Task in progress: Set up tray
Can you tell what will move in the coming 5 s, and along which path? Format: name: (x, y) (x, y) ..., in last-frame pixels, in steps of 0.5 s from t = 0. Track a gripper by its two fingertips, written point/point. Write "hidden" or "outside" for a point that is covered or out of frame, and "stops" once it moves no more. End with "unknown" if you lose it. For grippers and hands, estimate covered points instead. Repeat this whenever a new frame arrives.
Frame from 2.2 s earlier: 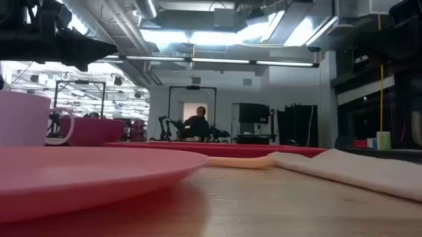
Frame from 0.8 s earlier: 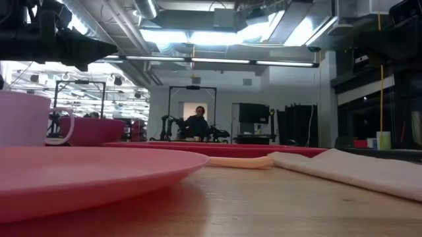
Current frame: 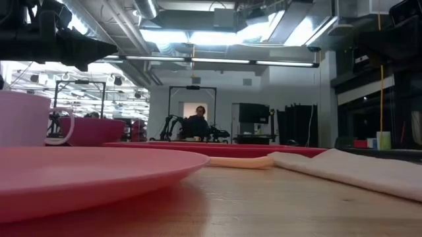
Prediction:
robot's right gripper: (354, 35)/(351, 37) (354, 35)/(351, 37) (355, 35)/(352, 37) (354, 35)/(351, 37) (355, 35)/(352, 37) (354, 35)/(351, 37) (354, 35)/(351, 37) (354, 36)/(351, 38) (354, 36)/(351, 38) (341, 40)/(339, 42) (336, 50)/(335, 50)

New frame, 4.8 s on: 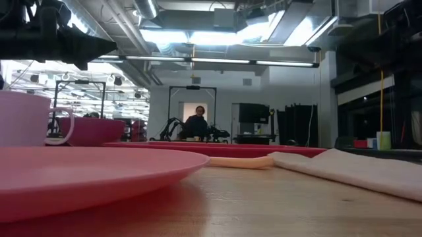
robot's left gripper: (117, 48)/(117, 48) (119, 53)/(119, 53) (128, 50)/(128, 50) (133, 53)/(133, 53) (125, 52)/(125, 52) (91, 56)/(91, 56) (57, 62)/(57, 62) (61, 67)/(61, 67) (60, 68)/(65, 67) (48, 68)/(53, 69) (19, 84)/(21, 87)
robot's right gripper: (337, 46)/(335, 47) (331, 52)/(330, 53) stops

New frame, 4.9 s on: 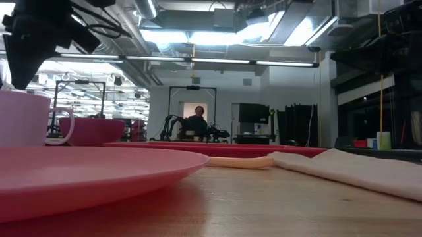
light pink mug: (21, 126) (21, 126) (21, 126) (21, 126) (21, 126) (21, 126) (21, 126) (24, 126) (32, 122) (80, 86) (112, 84)
robot's left gripper: (16, 83)/(18, 86) (22, 86)/(24, 88) (38, 91)/(40, 90) (39, 91)/(42, 91) (40, 92)/(46, 91) (20, 110)/(23, 110) (17, 106)/(19, 106) (21, 104)/(21, 104) (25, 103)/(25, 103) (78, 65)/(78, 64) (106, 70)/(106, 70)

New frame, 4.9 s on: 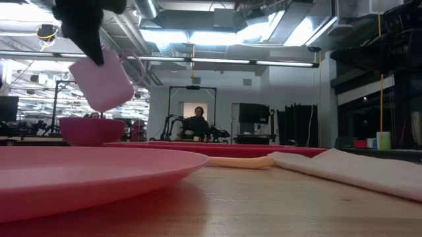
light pink mug: (104, 80) (144, 102) (158, 105) (171, 108) (177, 112) (177, 118) (176, 123) (174, 129) (173, 133) stops
robot's left gripper: (100, 64)/(100, 64) (139, 90)/(139, 90) (166, 88)/(166, 88) (173, 92)/(173, 92) (167, 105)/(167, 105) (174, 106)/(174, 106) (173, 110)/(173, 110) (172, 121)/(172, 121) stops

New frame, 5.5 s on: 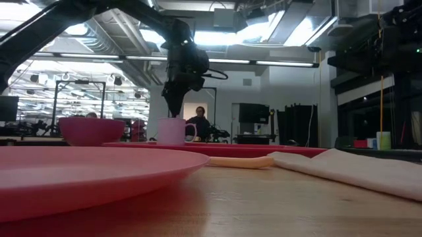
robot's left gripper: (173, 114)/(175, 113) (162, 95)/(164, 93) (157, 94)/(159, 94) (141, 97)/(144, 97) (160, 97)/(163, 97) (157, 96)/(158, 94) (118, 111)/(119, 106) (89, 108)/(90, 100) (71, 133)/(71, 127) (67, 150)/(67, 146) (58, 158)/(56, 153)

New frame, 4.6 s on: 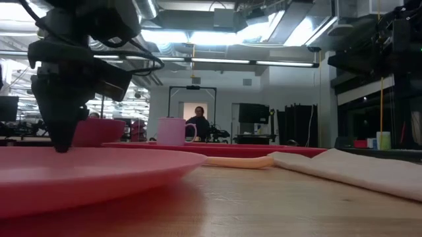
pink plate: (71, 176) (71, 176) (72, 176) (77, 180) (84, 165) (111, 98) (162, 87) (185, 68) (182, 78) (173, 105) (175, 122)
robot's left gripper: (64, 153)/(63, 149) (53, 161)/(51, 156) (51, 163)/(50, 160) (57, 154)/(57, 154) (74, 119)/(74, 119) (100, 65)/(100, 65) (125, 55)/(125, 54) (150, 41)/(150, 40) (141, 56)/(141, 56) (143, 75)/(143, 74) (146, 98)/(146, 98)

